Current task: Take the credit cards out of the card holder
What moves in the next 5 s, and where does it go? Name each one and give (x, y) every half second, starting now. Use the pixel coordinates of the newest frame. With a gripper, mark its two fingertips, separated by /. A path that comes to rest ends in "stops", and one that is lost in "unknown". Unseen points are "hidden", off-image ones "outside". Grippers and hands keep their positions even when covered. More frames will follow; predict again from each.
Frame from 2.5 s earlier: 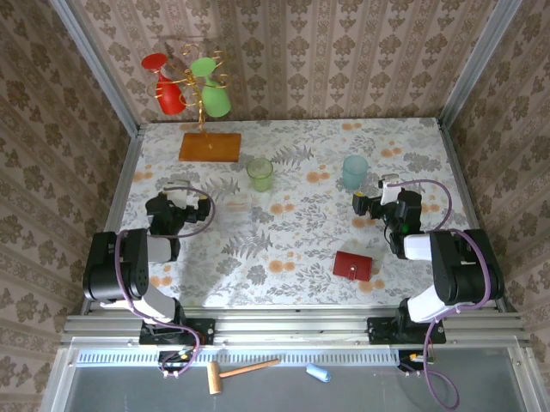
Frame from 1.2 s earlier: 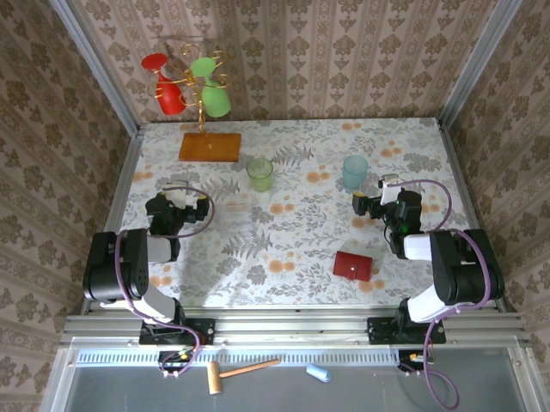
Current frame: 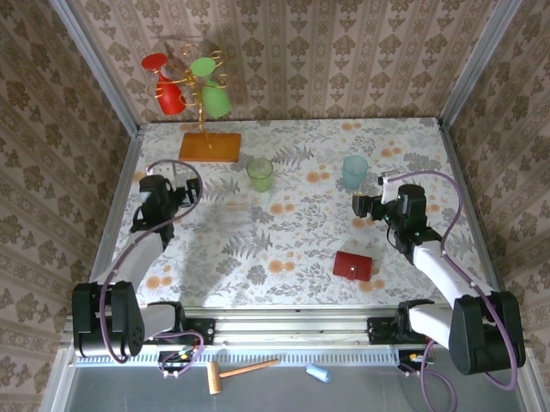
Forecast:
clear plastic tray: (234, 215) (234, 215) (234, 215) (234, 215) (234, 215) (236, 215) (251, 214) (280, 209) (286, 209) (292, 209) (293, 209)
robot's left gripper: (164, 184)/(192, 180) (195, 192)/(216, 190) (207, 198)/(218, 196) (213, 203)/(220, 202) (217, 204)/(221, 203) (222, 204)/(224, 204) (234, 203)/(234, 203) (266, 196)/(266, 196) (277, 195)/(277, 195) (274, 193)/(280, 192) (271, 193)/(279, 191)
robot's right gripper: (357, 195)/(384, 190) (361, 195)/(383, 196) (361, 200)/(383, 201) (361, 200)/(383, 201) (362, 201)/(383, 202) (362, 201)/(383, 202) (362, 201)/(383, 202) (362, 201)/(383, 201) (359, 203)/(380, 204) (359, 217)/(379, 223) (358, 250)/(379, 263)

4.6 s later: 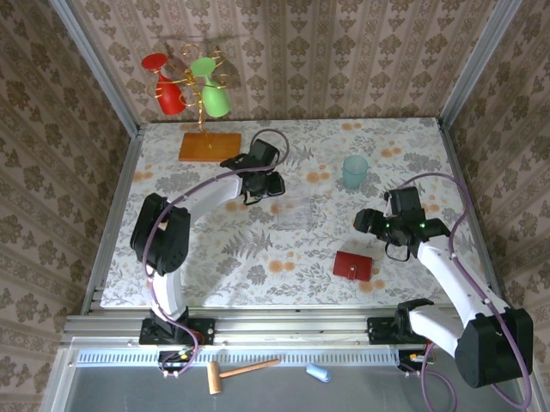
red card holder: (352, 266) (352, 266) (347, 265) (332, 263) (321, 263) (320, 263) (320, 263) (316, 263) (300, 264) (286, 266) (286, 266)
robot's left gripper: (273, 191)/(280, 190) (271, 195)/(279, 194) (266, 195)/(274, 193) (257, 197)/(265, 195) (248, 206)/(256, 204) (248, 214)/(257, 212) (261, 218)/(269, 216) (264, 219)/(272, 218) (263, 223)/(271, 221) (267, 244)/(273, 242) (270, 248)/(275, 245)
robot's right gripper: (359, 222)/(380, 230) (356, 254)/(377, 267) (345, 252)/(366, 264) (325, 244)/(347, 252) (298, 244)/(320, 247) (298, 245)/(320, 247) (324, 251)/(343, 252) (321, 259)/(335, 260) (309, 257)/(319, 260) (290, 261)/(302, 263) (294, 267)/(303, 257)

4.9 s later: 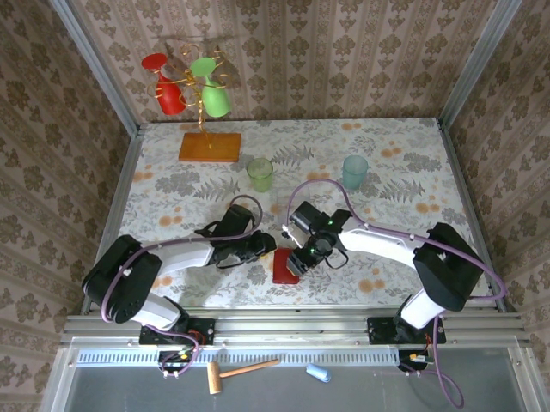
red card holder: (286, 266) (286, 266) (286, 266) (286, 266) (285, 266) (278, 264) (274, 262) stops
robot's left gripper: (270, 250)/(276, 247) (258, 241)/(263, 238) (253, 241)/(258, 237) (251, 243)/(256, 239) (251, 243)/(255, 239) (254, 242)/(259, 238) (268, 247)/(269, 245) (269, 251)/(269, 251) (273, 249)/(273, 249) (267, 245)/(269, 243) (243, 235)/(246, 233)
robot's right gripper: (294, 268)/(305, 260) (297, 268)/(299, 257) (295, 271)/(294, 260) (291, 270)/(291, 258) (290, 266)/(290, 260) (281, 260)/(281, 260) (278, 260)/(278, 260) (277, 258)/(277, 258) (282, 252)/(287, 248) (288, 248)/(298, 244) (278, 254)/(299, 250)

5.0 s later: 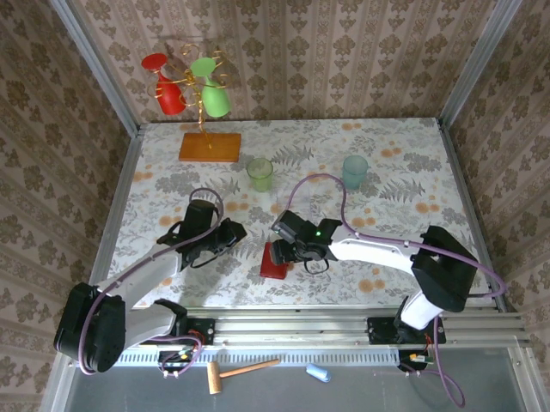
robot's left gripper: (243, 235)/(246, 233) (241, 235)/(243, 232) (242, 237)/(245, 234) (243, 234)/(246, 232) (245, 233)/(248, 231) (245, 233)/(248, 231) (248, 235)/(251, 233) (249, 233)/(252, 230) (250, 233)/(253, 230) (251, 231)/(254, 229) (255, 233)/(258, 231)
robot's right gripper: (278, 254)/(298, 250) (275, 258)/(296, 255) (283, 258)/(299, 256) (294, 258)/(305, 258) (299, 262)/(307, 264) (293, 259)/(300, 261) (292, 259)/(295, 260) (297, 255)/(297, 255) (296, 248)/(296, 248) (285, 244)/(286, 244) (285, 248)/(286, 248)

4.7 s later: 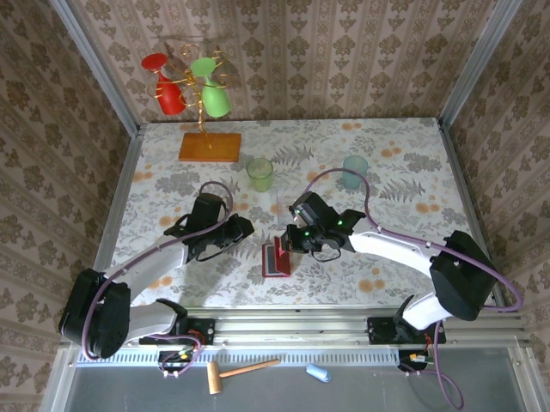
red card holder: (277, 258) (281, 259) (286, 260) (289, 261) (286, 261) stops
robot's left gripper: (251, 231)/(254, 229) (261, 233)/(264, 231) (279, 235)/(282, 233) (291, 237)/(294, 236) (292, 239)/(295, 238) (294, 243)/(296, 242) (295, 250)/(297, 249) (295, 252)/(297, 251) (294, 252)/(296, 251) (292, 252)/(294, 251) (281, 233)/(283, 232)
robot's right gripper: (283, 246)/(284, 246) (293, 248)/(293, 248) (312, 248)/(313, 248) (322, 257)/(323, 257) (314, 259)/(315, 259) (313, 259)/(313, 259) (313, 258)/(319, 258) (312, 250)/(321, 250) (301, 257)/(304, 257) (300, 261)/(301, 261) (303, 262)/(303, 262)

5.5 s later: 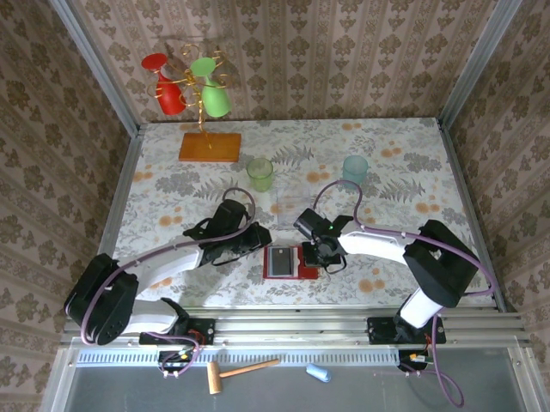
robot's left gripper: (268, 240)/(271, 238) (278, 249)/(281, 248) (283, 257)/(286, 257) (281, 263)/(283, 262) stops
robot's right gripper: (313, 262)/(314, 262) (309, 260)/(312, 260) (292, 255)/(295, 256) (293, 258)/(297, 259) (287, 256)/(291, 258) (287, 258)/(291, 260) (288, 259)/(293, 261) (291, 259)/(296, 261) (286, 259)/(291, 261) (290, 260)/(295, 263) (293, 261)/(299, 263)

